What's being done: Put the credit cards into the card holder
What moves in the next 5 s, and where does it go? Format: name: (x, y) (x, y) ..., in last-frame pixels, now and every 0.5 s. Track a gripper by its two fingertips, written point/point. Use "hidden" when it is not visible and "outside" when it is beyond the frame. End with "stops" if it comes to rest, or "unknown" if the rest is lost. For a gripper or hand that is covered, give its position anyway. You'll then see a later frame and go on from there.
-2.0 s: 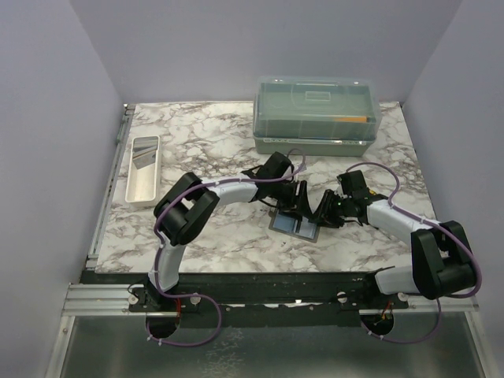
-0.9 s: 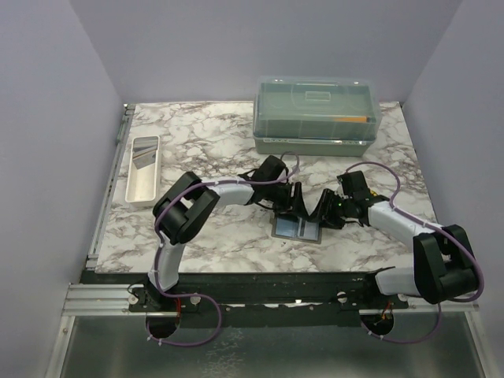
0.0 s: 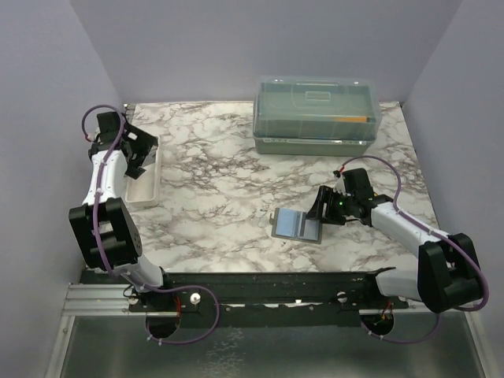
grey card with black stripe: (144, 160) (144, 159) (145, 157) (145, 156) (145, 154) (145, 153) (144, 153) (144, 153) (143, 154) (142, 172) (142, 172)
robot's left gripper: (145, 168)/(157, 144) (144, 161)/(144, 137) (141, 155)/(140, 134) (141, 151)/(141, 146) (140, 149)/(140, 146) (139, 147)/(139, 147) (139, 147)/(139, 147) (139, 153)/(139, 153) (136, 146)/(136, 146) (139, 152)/(139, 143) (144, 159)/(147, 138)

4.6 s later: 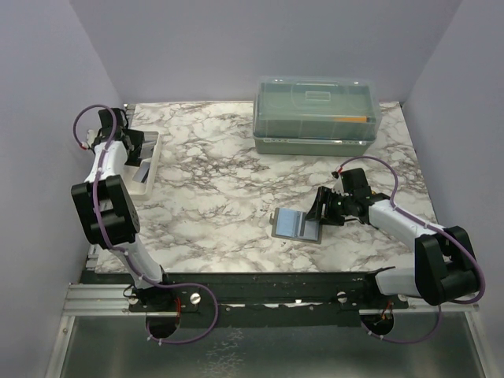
grey card with black stripe: (145, 150) (145, 150) (145, 149) (145, 148) (145, 147) (144, 146) (143, 142) (166, 131) (219, 128) (277, 188) (293, 201)
robot's left gripper: (140, 158)/(141, 141) (144, 154)/(146, 134) (146, 152)/(146, 131) (146, 150)/(146, 141) (146, 147)/(146, 141) (145, 144)/(145, 141) (143, 140)/(143, 138) (140, 130)/(140, 130) (228, 131)/(228, 131) (277, 206)/(277, 206) (290, 205)/(290, 205)
robot's right gripper: (306, 218)/(320, 222) (306, 218)/(319, 222) (306, 218)/(319, 222) (306, 218)/(319, 221) (306, 218)/(319, 222) (306, 218)/(319, 221) (306, 218)/(319, 221) (306, 217)/(319, 221) (303, 210)/(316, 214) (294, 208)/(298, 213) (296, 207)/(296, 209)

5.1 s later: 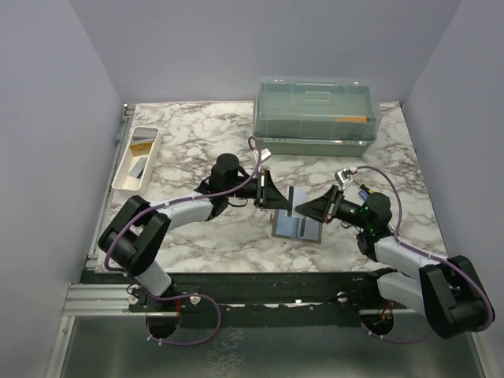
grey-blue card holder: (297, 225) (297, 225) (297, 225) (297, 225) (297, 225) (297, 225) (297, 225) (303, 226) (308, 227) (314, 227) (317, 227)
grey card with black stripe: (295, 202) (305, 216) (306, 229) (305, 231) (302, 226) (300, 223) (302, 224) (307, 226) (313, 227) (319, 227) (323, 227)
robot's left gripper: (292, 206)/(292, 206) (282, 215)/(287, 212) (283, 223)/(284, 222) (279, 224)/(279, 224) (279, 224)/(279, 224) (279, 224)/(279, 224) (278, 223)/(278, 223) (274, 224)/(274, 224) (275, 224)/(278, 223) (290, 228)/(291, 228) (278, 225)/(279, 225)
robot's right gripper: (296, 207)/(296, 208) (302, 219)/(302, 219) (304, 234)/(304, 234) (303, 235)/(303, 235) (300, 229)/(300, 229) (297, 226)/(298, 227) (297, 223)/(304, 227) (295, 225)/(303, 228) (298, 224)/(310, 229) (299, 222)/(314, 229) (301, 223)/(318, 229)

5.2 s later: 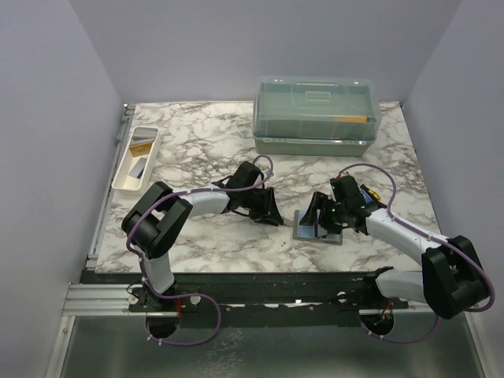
grey-blue card holder: (317, 227) (317, 227) (313, 226) (308, 224) (304, 223) (302, 222) (305, 223) (302, 224) stops
grey card with black stripe: (323, 227) (323, 227) (318, 225) (311, 224) (302, 222) (298, 222) (298, 223) (295, 224) stops
robot's left gripper: (279, 224)/(283, 223) (295, 218)/(295, 218) (285, 219)/(285, 219) (278, 218)/(278, 218) (275, 218)/(275, 218) (267, 215)/(267, 215) (264, 218)/(264, 218) (265, 213)/(270, 211) (272, 221)/(279, 219) (277, 223)/(285, 217) (278, 224)/(287, 219)
robot's right gripper: (302, 222)/(318, 228) (303, 221)/(316, 226) (302, 220)/(320, 226) (304, 220)/(314, 224) (296, 222)/(305, 225) (291, 221)/(305, 225) (287, 217)/(302, 220) (281, 217)/(296, 220) (289, 216)/(298, 218) (295, 225)/(299, 226) (294, 224)/(297, 225)

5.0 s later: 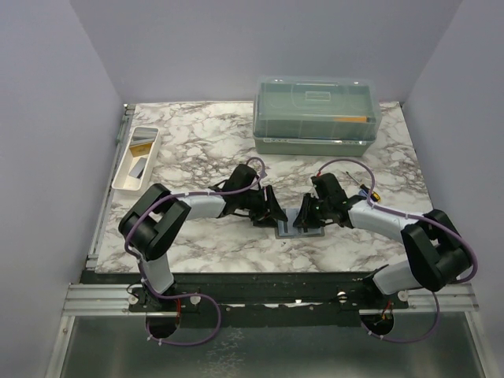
grey-blue card holder: (299, 224) (299, 223) (299, 222) (298, 222) (298, 222) (297, 222) (297, 222) (297, 222) (295, 220) (291, 219) (290, 219)
grey card with black stripe: (292, 224) (291, 222) (291, 221) (291, 221) (295, 221) (298, 222) (307, 219) hidden hidden hidden hidden
robot's left gripper: (278, 225)/(287, 219) (279, 226)/(287, 222) (283, 224)/(290, 221) (286, 223)/(294, 220) (289, 220)/(295, 218) (294, 220)/(302, 218) (299, 223)/(310, 221) (292, 216)/(305, 213) (247, 191)/(261, 185) (180, 175)/(195, 162) (142, 152)/(150, 131)
robot's right gripper: (294, 224)/(297, 225) (294, 224)/(296, 224) (294, 224)/(296, 224) (294, 223)/(297, 224) (294, 223)/(298, 224) (303, 220)/(310, 223) (313, 220)/(322, 223) (313, 217)/(327, 222) (310, 223)/(323, 226) (305, 220)/(312, 221) (296, 203)/(312, 205)

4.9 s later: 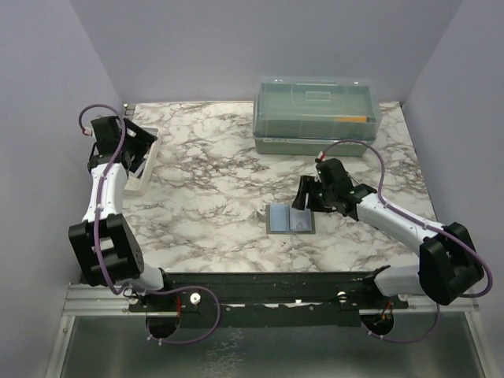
gold card with black stripe: hidden (143, 147) (143, 147) (143, 145) (143, 143) (142, 141) (141, 140) (140, 142) (225, 152) (264, 199) (277, 220)
robot's left gripper: (145, 157)/(156, 137) (136, 146)/(140, 125) (139, 151)/(138, 129) (140, 149)/(140, 134) (139, 145)/(139, 136) (138, 141)/(137, 137) (136, 140)/(136, 140) (134, 133)/(134, 133) (224, 151)/(224, 151) (274, 212)/(274, 212) (279, 221)/(279, 221)
robot's right gripper: (295, 205)/(310, 206) (299, 201)/(315, 203) (299, 202)/(315, 204) (300, 204)/(315, 206) (300, 204)/(315, 206) (300, 205)/(315, 207) (300, 205)/(316, 207) (301, 207)/(316, 209) (300, 215)/(315, 217) (305, 218)/(310, 219) (305, 218)/(310, 219)

